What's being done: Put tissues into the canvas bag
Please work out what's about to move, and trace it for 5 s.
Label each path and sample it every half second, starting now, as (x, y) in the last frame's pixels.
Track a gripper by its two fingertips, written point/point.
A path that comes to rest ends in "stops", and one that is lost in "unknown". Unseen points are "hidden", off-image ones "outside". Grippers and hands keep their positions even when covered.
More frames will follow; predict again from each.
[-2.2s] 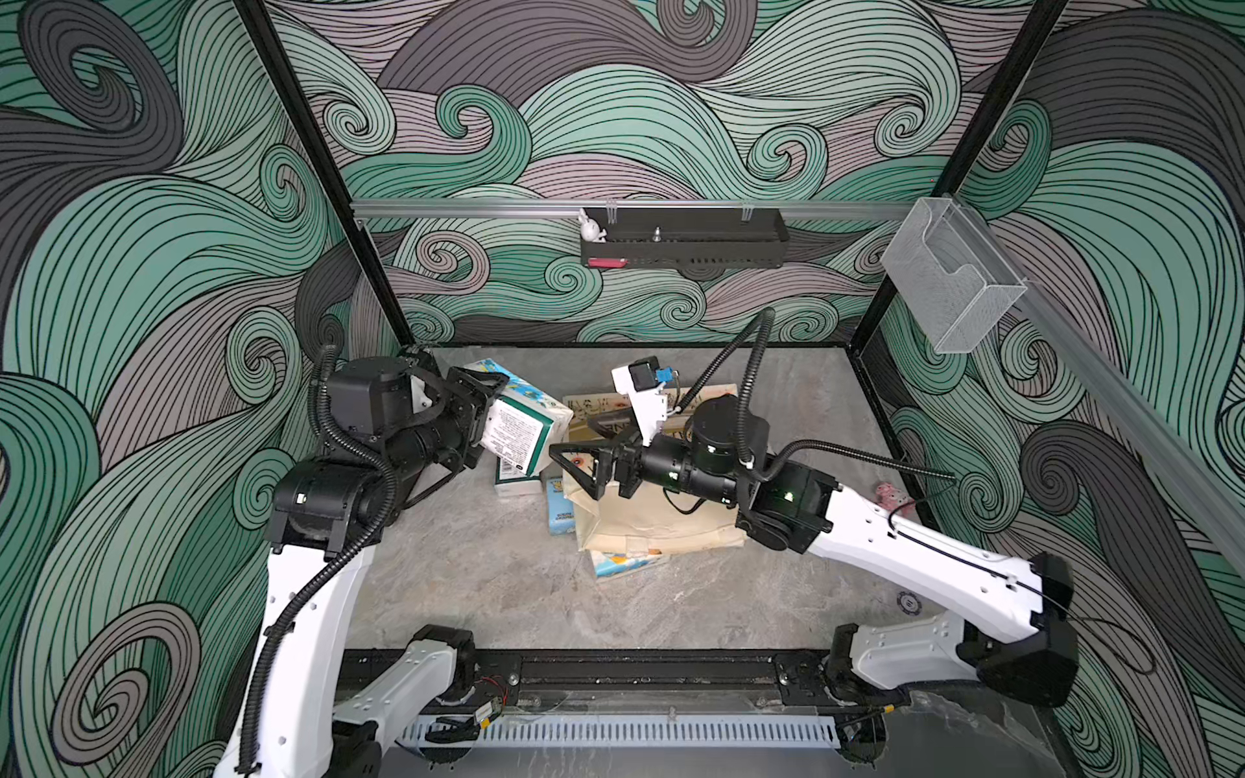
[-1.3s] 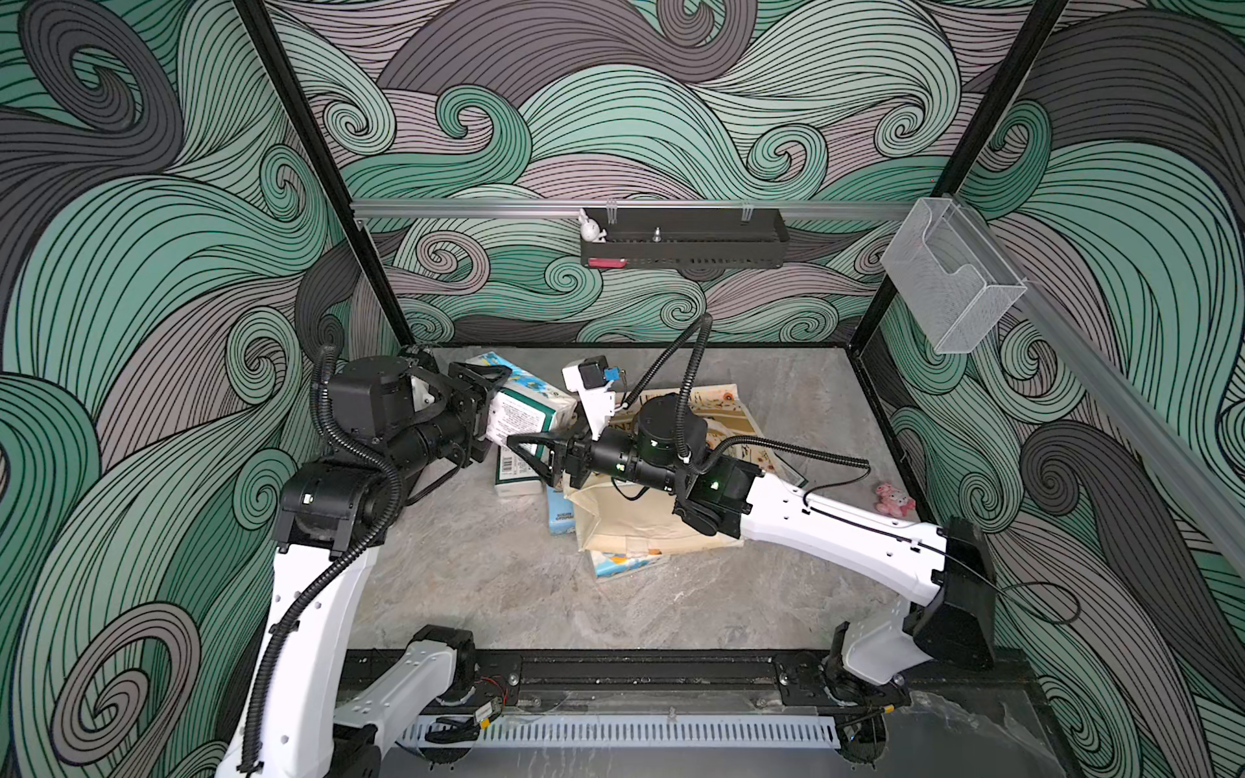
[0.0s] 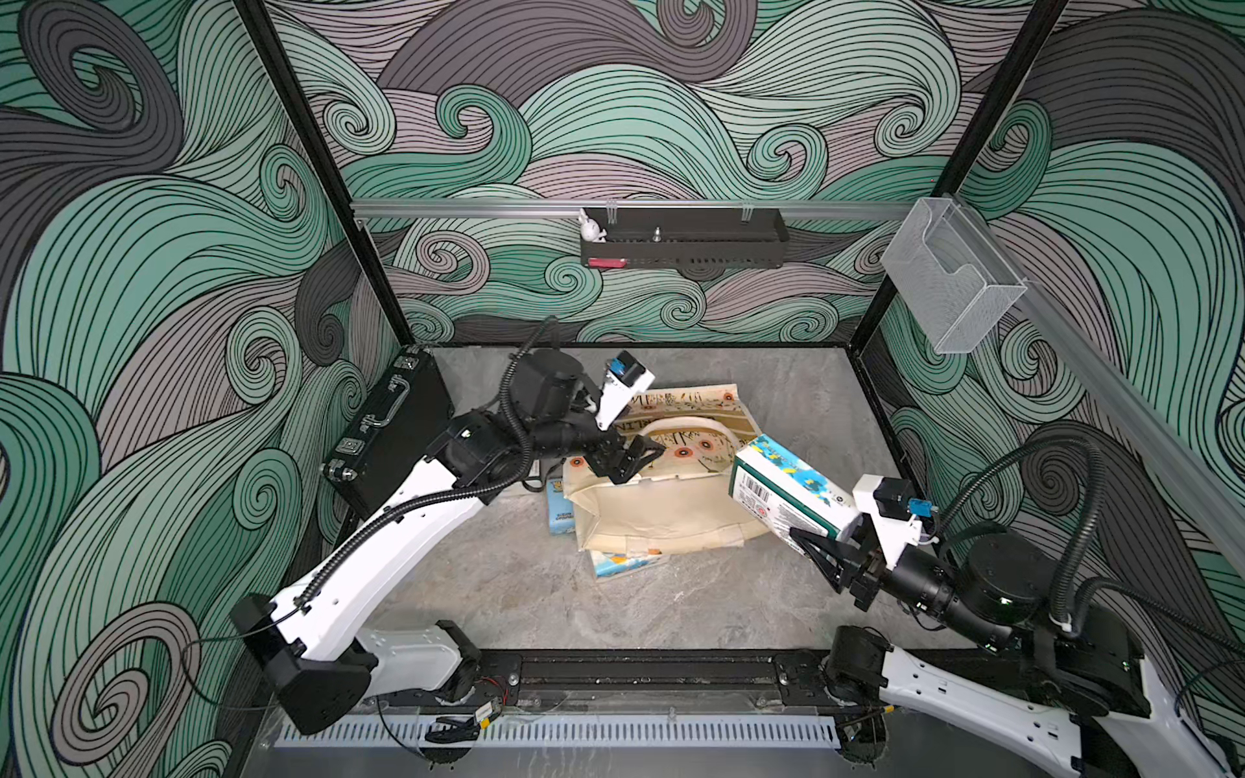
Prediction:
blue and white green-edged tissue pack: (792, 492) (800, 508) (751, 516) (702, 521) (682, 493) (679, 461) hidden hidden (699, 470) hidden (679, 451)
white green-edged tissue pack: hidden hidden (776, 473) (776, 473) (776, 473) (776, 473) (776, 473) (776, 473) hidden (798, 500) hidden
robot's left gripper: (628, 411)/(660, 448) (652, 436)/(669, 485) (651, 466)/(653, 475) (635, 442)/(637, 444) stops
robot's right gripper: (788, 529)/(808, 503) (795, 544)/(815, 519) (762, 548)/(780, 521) (725, 556)/(730, 518) (689, 511)/(685, 482) (712, 472)/(712, 443) (705, 463)/(705, 435) (688, 479)/(696, 431) (696, 488)/(696, 486) (688, 467)/(688, 466) (673, 468)/(692, 439)

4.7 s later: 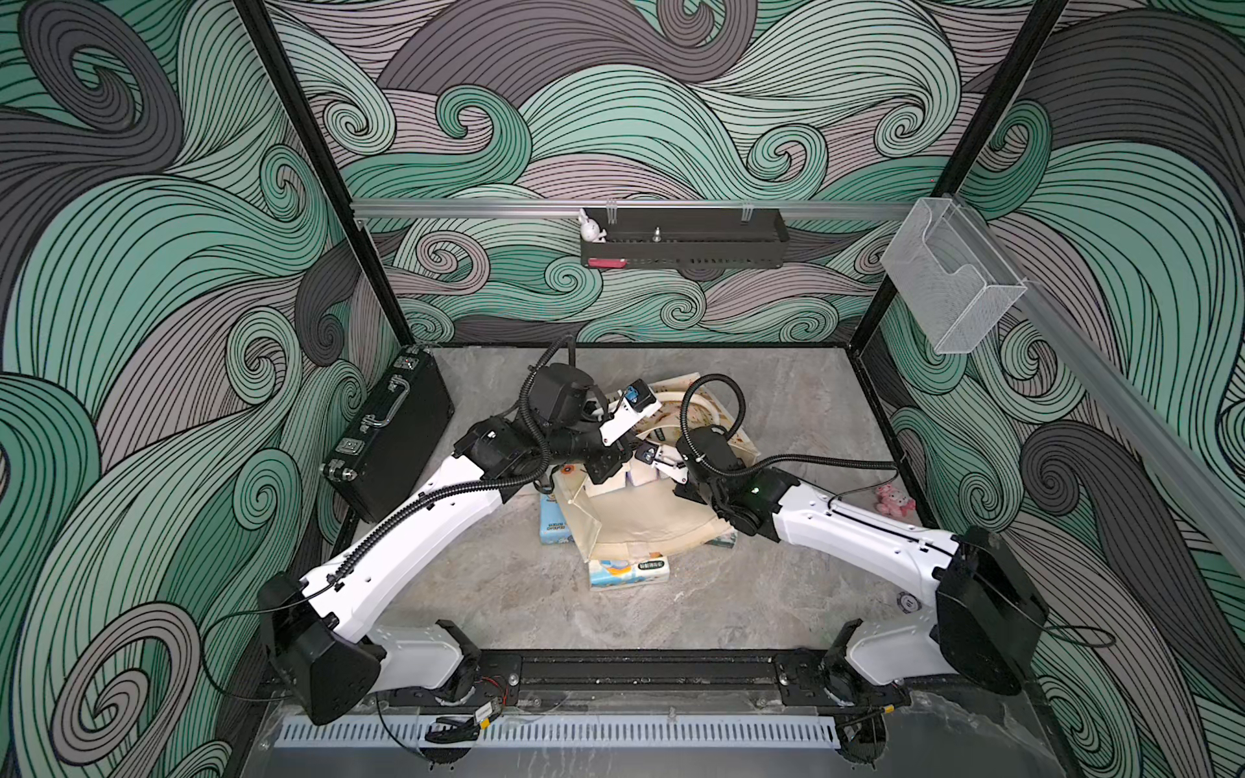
blue and white green-edged tissue pack: hidden (679, 451) hidden hidden hidden (703, 472) (693, 461) (683, 451) hidden hidden hidden
robot's left gripper: (640, 442)/(641, 444) (632, 435)/(634, 437) (632, 429)/(633, 431) (632, 429)/(633, 431) (633, 430)/(635, 432) (634, 415)/(639, 421) (613, 409)/(614, 411) (594, 398)/(628, 424) (611, 487)/(632, 508) (621, 498)/(640, 522) (760, 392)/(788, 413)
robot's right gripper: (680, 459)/(686, 446) (690, 472)/(705, 455) (666, 500)/(667, 500) (664, 438)/(665, 438) (657, 434)/(658, 434) (716, 489)/(732, 478) (739, 513)/(762, 506) (797, 477)/(827, 490) (801, 461)/(852, 486) (796, 490)/(845, 515) (847, 487)/(891, 529)

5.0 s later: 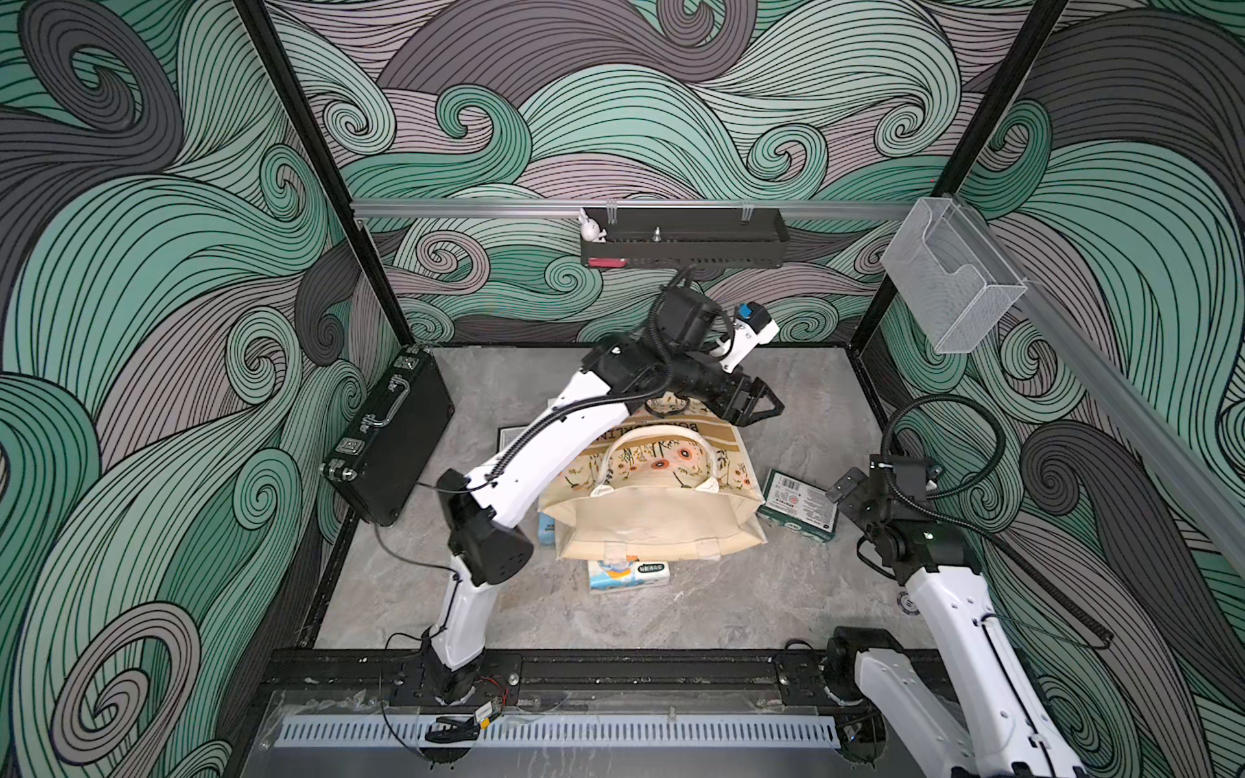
white green-edged tissue pack: (800, 504) (800, 505) (800, 506) (800, 508) (800, 506) (800, 505) (798, 502) (791, 496) (785, 489) stops
robot's left gripper: (754, 390)/(781, 411) (785, 447)/(812, 466) (770, 461)/(795, 479) (769, 470)/(786, 483) (767, 483)/(784, 494) (781, 488)/(782, 489) (781, 465)/(782, 466) (774, 448)/(774, 449) (766, 457)/(767, 458) stops
robot's right gripper: (844, 485)/(891, 525) (846, 516)/(875, 567) (830, 513)/(852, 559) (821, 509)/(839, 552) (821, 503)/(838, 544) (825, 501)/(843, 541) (826, 503)/(845, 546) (808, 501)/(819, 541) (808, 492)/(818, 531) (806, 478)/(813, 514) (790, 478)/(798, 507)

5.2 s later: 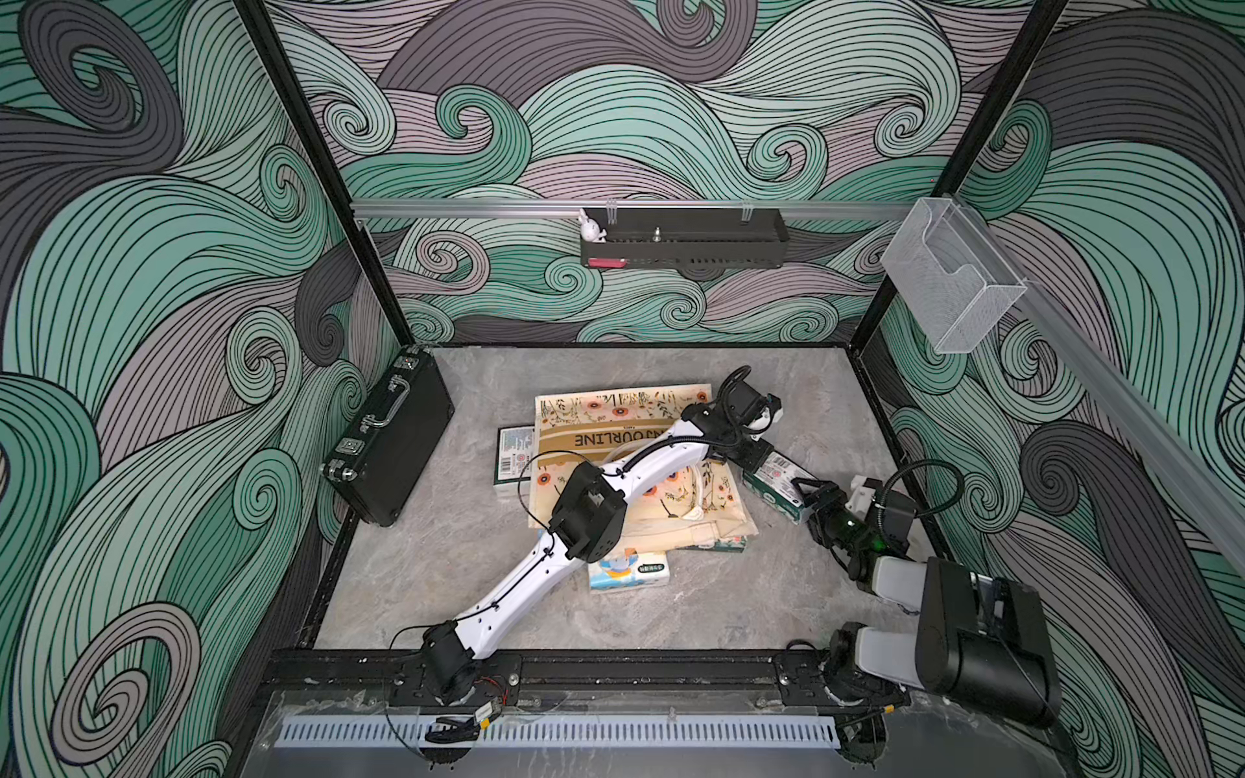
white green-edged tissue pack: (782, 484) (788, 480) (794, 473) (796, 469) (796, 470) (797, 462) (800, 442) (781, 463) (763, 498) (731, 518) (686, 508)
robot's left gripper: (762, 459)/(763, 460) (763, 459)/(769, 463) (760, 432)/(788, 449) (692, 422)/(714, 461) (641, 490)/(641, 532) (648, 485)/(648, 487) (657, 443)/(658, 444) (657, 415)/(657, 417) stops
robot's right gripper: (793, 480)/(799, 503) (805, 471)/(812, 486) (808, 474)/(815, 484) (810, 469)/(818, 477) (809, 473)/(817, 481) (804, 474)/(813, 480) (816, 445)/(825, 444) (809, 466)/(816, 456) (780, 512)/(788, 500) (754, 515)/(764, 503) (674, 554)/(687, 533)

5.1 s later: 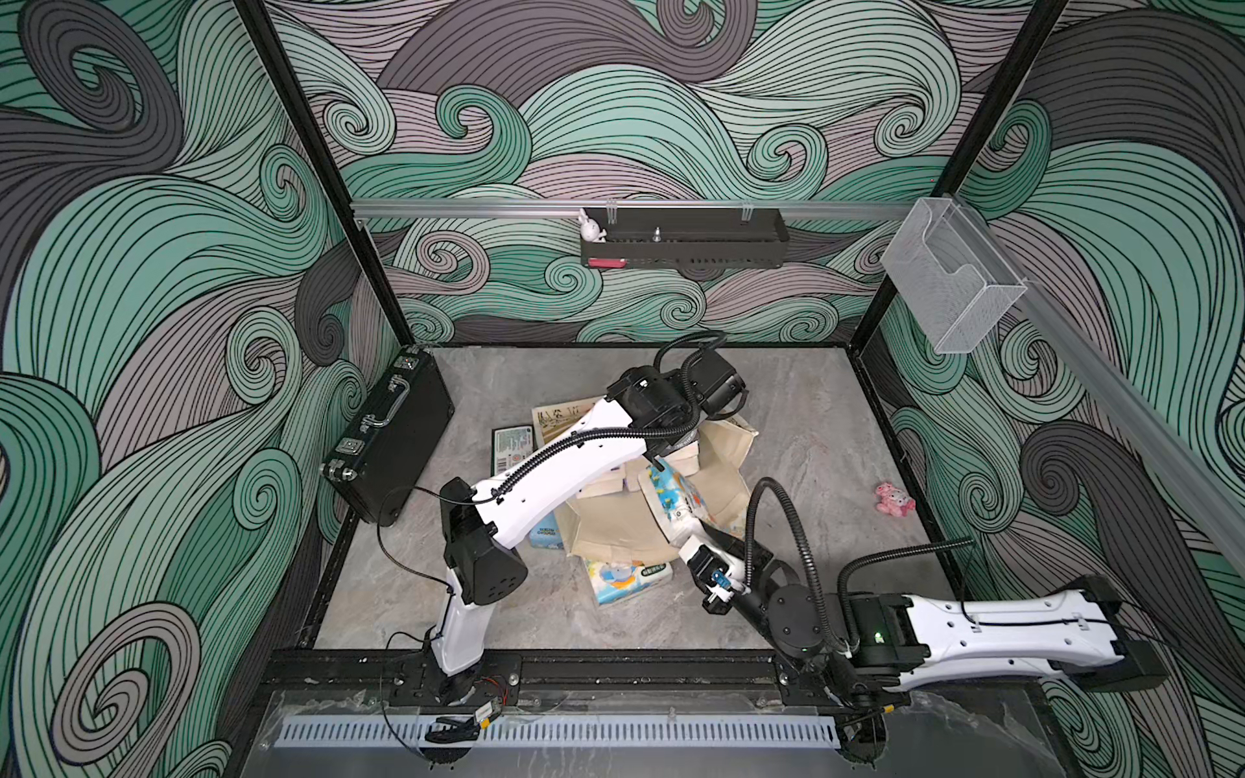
white green-edged tissue pack: (673, 504) (722, 457) (731, 447) (739, 445) (737, 448) (731, 458) (729, 461) (727, 458) (725, 455) (724, 453) hidden
light blue tissue pack: (566, 519) (566, 519) (566, 519) (566, 525) (565, 531) (564, 537) stops
robot's left gripper: (658, 411)/(659, 412) (660, 412)/(661, 413) (668, 420)/(668, 421) (678, 436)/(679, 438) (670, 430)/(671, 431) (667, 419)/(667, 421) (666, 419)/(667, 420) (668, 421)/(668, 423) (670, 425)/(671, 427) stops
robot's right gripper: (679, 537)/(693, 519) (717, 483)/(733, 473) (725, 466)/(741, 459) (738, 452)/(755, 446) (726, 466)/(768, 449) (738, 495)/(739, 494) (734, 487)/(735, 486) (726, 476)/(727, 475) (712, 463)/(713, 462) (721, 479)/(722, 478) (712, 459)/(713, 457)

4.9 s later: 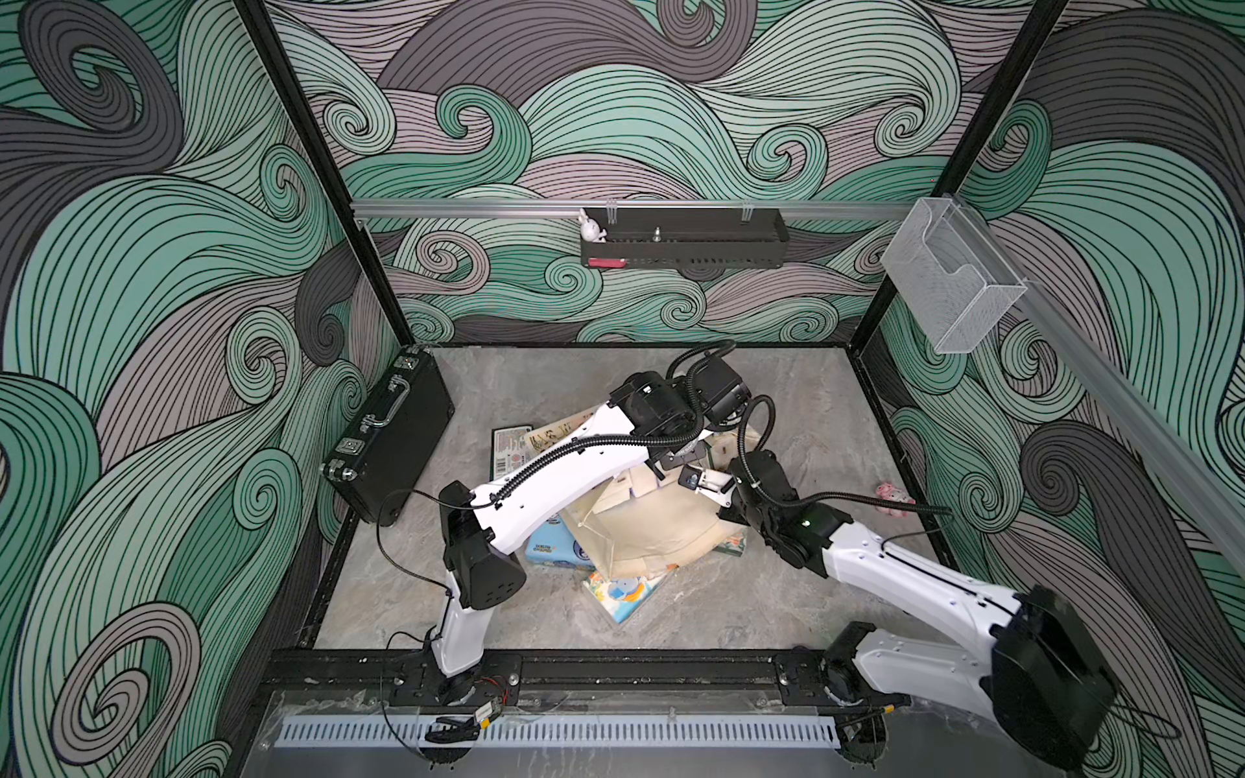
beige floral canvas bag: (644, 488) (648, 506) (653, 500) (659, 494) (661, 492) (659, 494) (659, 494) (659, 492) (650, 466) (676, 426) (696, 401)
blue and white green-edged tissue pack: (667, 469) hidden hidden (679, 461) (679, 461) (675, 467) (675, 467) (673, 467) (674, 443) (704, 403) (722, 388)
white green-edged tissue pack: hidden hidden hidden (710, 438) (710, 438) (710, 449) (710, 449) (708, 447) (703, 420) (734, 383) (755, 374)
light blue tissue pack: (564, 539) (566, 568) stops
colourful tissue pack with oval logo: (624, 580) (640, 599) stops
robot's left gripper: (671, 428)/(672, 430) (676, 442)/(677, 444) (674, 438)/(674, 440) (671, 413)/(671, 415) (669, 411)/(670, 413) (668, 410)/(669, 412) (667, 409)/(668, 411) (664, 401)/(667, 409) (547, 340)/(610, 379) (510, 379)/(574, 414) (561, 407)/(600, 437)
robot's right gripper: (721, 472)/(722, 471) (692, 444)/(693, 443) (699, 458)/(700, 457) (743, 470)/(767, 460) (745, 462)/(773, 457) (750, 466)/(778, 459) (743, 472)/(771, 464) (741, 453)/(742, 452) (734, 403)/(735, 404) (763, 336)/(764, 337) (773, 339)/(774, 340)

